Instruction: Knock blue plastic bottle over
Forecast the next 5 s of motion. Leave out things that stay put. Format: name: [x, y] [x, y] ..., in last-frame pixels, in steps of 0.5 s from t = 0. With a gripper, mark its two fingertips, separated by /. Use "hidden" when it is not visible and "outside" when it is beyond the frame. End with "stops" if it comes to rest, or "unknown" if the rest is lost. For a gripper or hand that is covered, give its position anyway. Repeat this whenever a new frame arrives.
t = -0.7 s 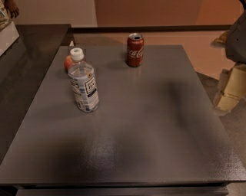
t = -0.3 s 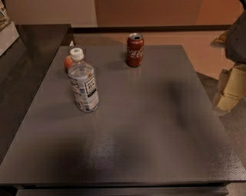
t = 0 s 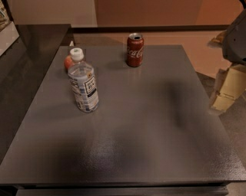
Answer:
clear plastic bottle with blue label: [83, 83] [83, 83] [83, 83] [83, 83] [83, 83] [83, 83] [83, 83] [83, 85] [84, 86] [88, 80] [101, 70]
robot gripper: [213, 112]/[208, 44] [185, 106]/[187, 42] [155, 99]/[161, 38] [127, 96]/[134, 37] [102, 95]/[110, 39] [86, 97]/[95, 42] [77, 99]/[85, 48] [73, 96]/[80, 58] [75, 91]/[80, 64] [78, 83]/[83, 61] [91, 74]/[93, 53]

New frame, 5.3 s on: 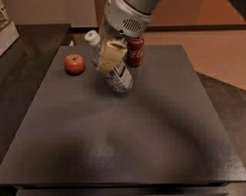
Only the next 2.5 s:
clear plastic bottle with blue label: [110, 65] [118, 69] [120, 74] [113, 83] [105, 91] [102, 101]
robot gripper: [101, 70]/[101, 49] [110, 77]/[109, 55] [113, 84]/[111, 62] [108, 96]/[106, 73] [101, 107]/[98, 84] [98, 119]/[94, 95]

